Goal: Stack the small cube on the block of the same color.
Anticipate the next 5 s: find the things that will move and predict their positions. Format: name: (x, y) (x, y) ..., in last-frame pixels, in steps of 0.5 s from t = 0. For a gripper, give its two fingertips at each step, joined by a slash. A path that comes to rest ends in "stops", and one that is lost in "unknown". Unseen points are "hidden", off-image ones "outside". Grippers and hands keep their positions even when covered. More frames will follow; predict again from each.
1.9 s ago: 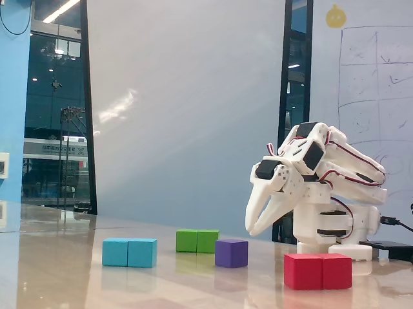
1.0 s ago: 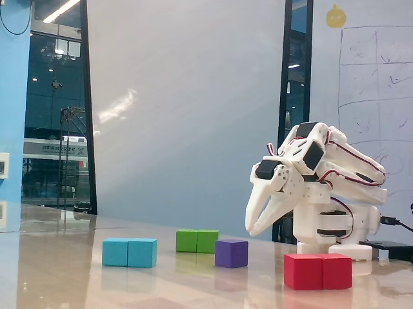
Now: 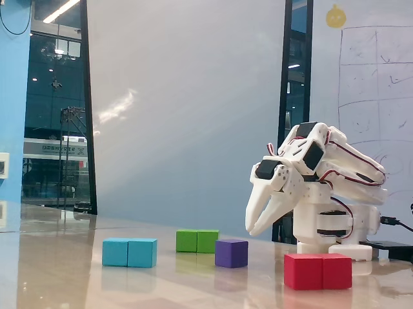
gripper: (250, 234)/(250, 234) (250, 234)/(250, 234) (250, 234)/(250, 234) (242, 192)/(242, 192) (204, 114)/(204, 114) (155, 97)/(155, 97) (169, 167)/(169, 167) (182, 173)/(182, 173) (223, 175)/(223, 175) (177, 174)/(177, 174) (210, 174)/(210, 174)

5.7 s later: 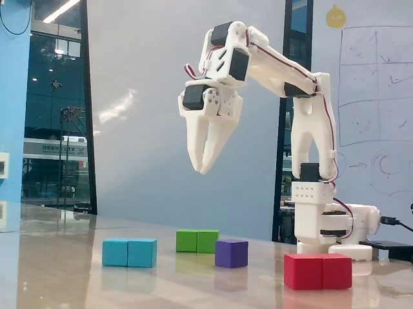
gripper: (198, 174)/(198, 174) (203, 164)/(203, 164) (222, 184)/(222, 184) (239, 219)/(239, 219) (239, 231)/(239, 231) (229, 221)/(229, 221) (237, 232)/(237, 232) (241, 238)/(241, 238) stops

